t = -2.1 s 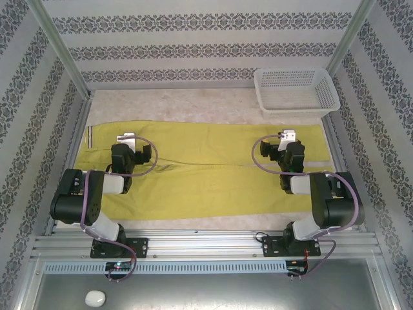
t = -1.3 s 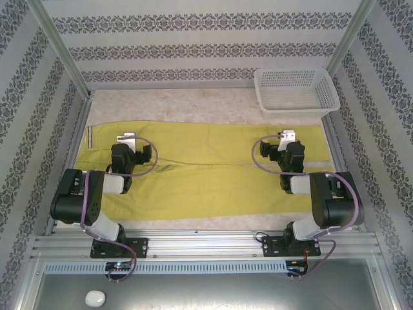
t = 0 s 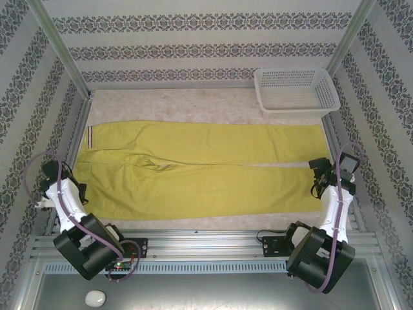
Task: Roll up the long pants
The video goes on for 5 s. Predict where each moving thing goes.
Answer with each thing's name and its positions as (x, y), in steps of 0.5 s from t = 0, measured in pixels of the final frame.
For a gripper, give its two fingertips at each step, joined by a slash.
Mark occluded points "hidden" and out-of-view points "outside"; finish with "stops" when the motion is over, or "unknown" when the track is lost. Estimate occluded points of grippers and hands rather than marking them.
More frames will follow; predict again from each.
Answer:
yellow long pants: (197, 170) (197, 170) (197, 170) (197, 170) (197, 163) (198, 155) (198, 146) (201, 142) (201, 141) (199, 144) (198, 146)
robot's left gripper: (74, 223)/(78, 199) (78, 225)/(82, 203) (79, 212)/(79, 210) (79, 212)/(79, 210) (79, 209)/(79, 209) (74, 193)/(74, 193) (71, 162)/(71, 162) (80, 127)/(80, 127) (73, 128)/(79, 107) (100, 127)/(100, 127) (108, 152)/(108, 152)
robot's right gripper: (315, 165)/(320, 186) (316, 174)/(319, 195) (319, 188)/(322, 208) (313, 203)/(315, 219) (317, 209)/(317, 209) (328, 178)/(328, 179) (325, 138)/(325, 138) (318, 126)/(318, 126) (317, 105)/(330, 121) (311, 124)/(312, 125) (303, 147)/(303, 147)

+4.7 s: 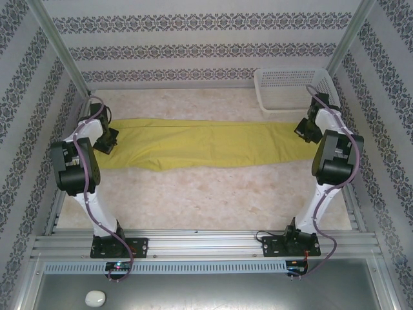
yellow long pants: (199, 144) (197, 148) (194, 159) (194, 162) (194, 162) (194, 162) (222, 157) (222, 156) (201, 158) (179, 161) (180, 162)
robot's left gripper: (110, 146)/(111, 146) (105, 156)/(105, 156) (97, 172)/(101, 167) (90, 165)/(104, 148) (89, 165)/(103, 147) (89, 166)/(103, 148) (91, 158)/(104, 139) (89, 154)/(103, 134) (88, 152)/(101, 130) (87, 152)/(101, 131) (99, 139)/(101, 135)
robot's right gripper: (305, 139)/(305, 139) (303, 152)/(303, 152) (302, 168)/(310, 171) (320, 149)/(340, 160) (311, 155)/(326, 163) (316, 158)/(317, 159) (356, 137)/(357, 137) (240, 114)/(241, 114) (162, 125)/(163, 126) (131, 132)/(142, 137) (179, 134)/(181, 134)

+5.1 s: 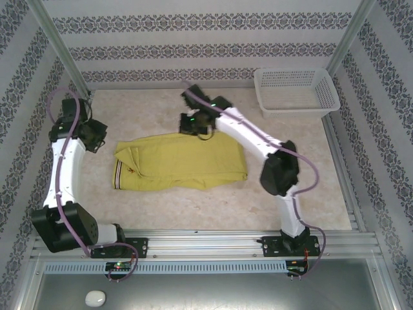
yellow long pants: (181, 162) (181, 162) (182, 163) (183, 165) (185, 163) (187, 157) (188, 156) (188, 156) (188, 156) (188, 156) (185, 148)
robot's left gripper: (101, 137)/(102, 136) (159, 148)/(159, 148) (143, 163)/(143, 163) (130, 179)/(131, 179) (158, 135)/(158, 135) (178, 111)/(178, 111) (160, 111)/(163, 110) (154, 182)/(173, 167) (156, 187)/(173, 169) (152, 186)/(168, 167) (150, 187)/(165, 168)
robot's right gripper: (184, 132)/(185, 132) (215, 149)/(216, 149) (223, 163)/(223, 163) (222, 166)/(222, 166) (196, 197)/(196, 197) (174, 188)/(175, 188) (200, 167)/(215, 153) (219, 196)/(229, 177) (219, 210)/(224, 189) (217, 209)/(219, 191) (212, 185)/(213, 184)

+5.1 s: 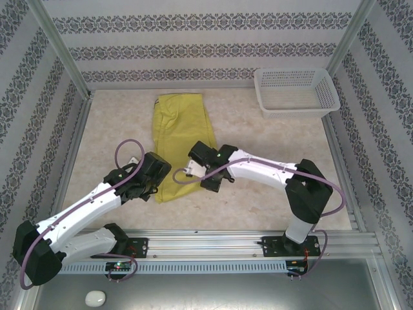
yellow long pants: (184, 147) (183, 143) (183, 141) (180, 134) (181, 137) (180, 137) (179, 137) (178, 136) (178, 136) (182, 137) (188, 134)
robot's left gripper: (150, 187)/(165, 168) (152, 192)/(166, 172) (156, 194)/(164, 172) (156, 169)/(156, 167) (145, 174)/(147, 170) (139, 163)/(140, 161) (143, 158)/(144, 156) (132, 167)/(140, 152) (157, 153)/(160, 147) (163, 162)/(168, 154) (165, 163)/(170, 154)
robot's right gripper: (209, 182)/(210, 182) (203, 176)/(204, 175) (205, 173)/(206, 172) (206, 164)/(206, 163) (206, 166)/(206, 166) (205, 166)/(211, 158) (197, 156)/(197, 156) (192, 160)/(192, 160) (190, 162)/(190, 161) (196, 162)/(196, 161) (198, 167)/(204, 162)

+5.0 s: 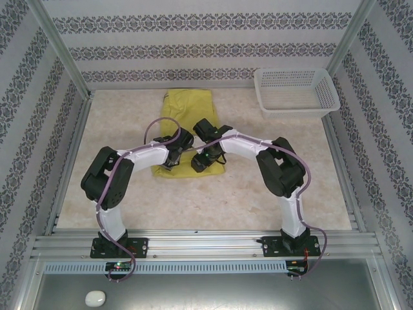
yellow long pants: (188, 134) (187, 134) (187, 134) (187, 134) (184, 127) (184, 124) (185, 123) (186, 122) (187, 121) stops
robot's left gripper: (165, 162)/(171, 153) (152, 157)/(162, 141) (155, 148)/(167, 130) (145, 149)/(154, 129) (145, 149)/(154, 129) (150, 155)/(160, 135) (156, 163)/(167, 144) (158, 149)/(159, 147) (159, 148)/(160, 147) (157, 150)/(161, 144) (150, 148)/(161, 129)
robot's right gripper: (197, 167)/(205, 161) (202, 142)/(217, 133) (195, 181)/(202, 162) (202, 183)/(205, 163) (203, 159)/(203, 159) (196, 152)/(196, 152) (197, 154)/(198, 154) (197, 161)/(204, 149) (201, 174)/(204, 157) (201, 147)/(201, 146) (198, 147)/(198, 146)

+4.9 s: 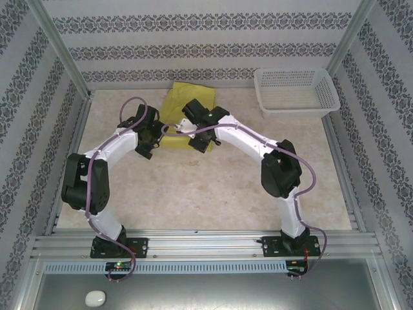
yellow long pants: (186, 118) (185, 120) (186, 119) (189, 116) (190, 116) (188, 116) (187, 114) (186, 113) (188, 120) (191, 126) (193, 129)
robot's left gripper: (152, 151)/(163, 132) (146, 139)/(156, 120) (161, 149)/(165, 143) (166, 139)/(175, 126) (169, 142)/(177, 131) (167, 142)/(175, 131) (167, 142)/(174, 131) (161, 145)/(172, 128) (152, 146)/(164, 127) (156, 146)/(162, 136) (160, 144)/(161, 142)
robot's right gripper: (198, 144)/(198, 143) (199, 156)/(199, 156) (198, 150)/(199, 149) (201, 140)/(201, 140) (202, 142)/(211, 136) (191, 158)/(197, 145) (195, 146)/(200, 132) (199, 139)/(199, 138) (198, 141)/(198, 141) (195, 150)/(196, 149) (195, 167)/(204, 151)

